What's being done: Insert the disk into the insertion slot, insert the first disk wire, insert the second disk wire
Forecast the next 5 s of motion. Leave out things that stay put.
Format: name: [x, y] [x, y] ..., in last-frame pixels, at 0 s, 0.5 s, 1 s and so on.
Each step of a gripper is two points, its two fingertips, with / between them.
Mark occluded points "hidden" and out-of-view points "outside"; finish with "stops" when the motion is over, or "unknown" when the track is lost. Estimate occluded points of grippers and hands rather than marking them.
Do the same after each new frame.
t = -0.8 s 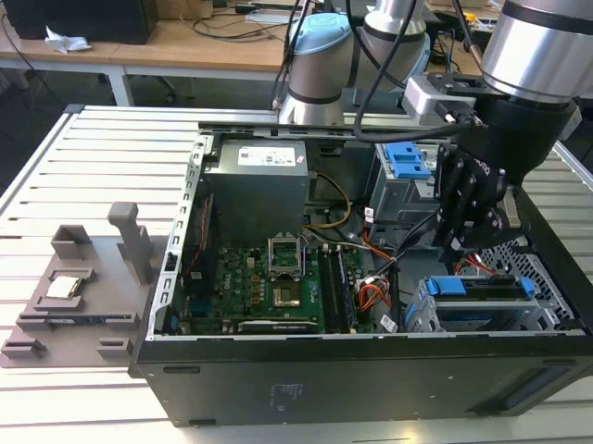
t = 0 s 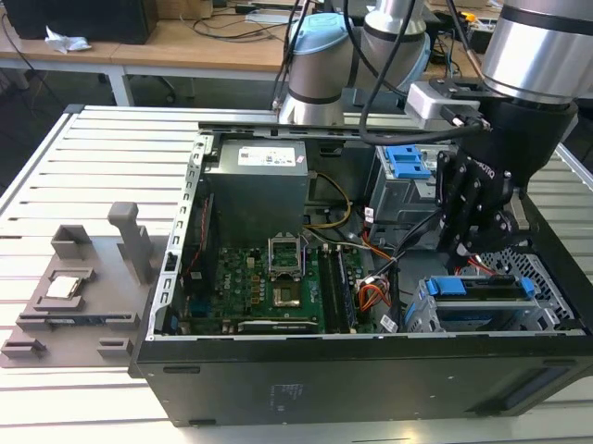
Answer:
gripper: [449, 248]/[457, 261] [452, 251]/[461, 264] [452, 254]/[462, 266] [453, 255]/[462, 268] [457, 260]/[459, 263] [457, 261]/[459, 264] [463, 261]/[465, 264] [463, 264]/[465, 267] [465, 266]/[467, 270] [467, 267]/[469, 270] [478, 270]/[480, 274]

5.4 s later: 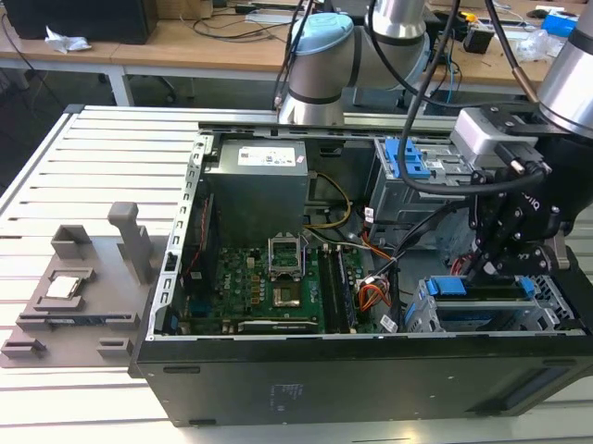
gripper: [479, 269]/[482, 273] [480, 270]/[482, 273] [480, 268]/[482, 272] [481, 269]/[483, 273] [481, 269]/[483, 273] [482, 266]/[484, 269] [480, 266]/[482, 270] [481, 269]/[483, 273] [479, 273]/[481, 276] [479, 268]/[484, 277] [487, 256]/[493, 265]

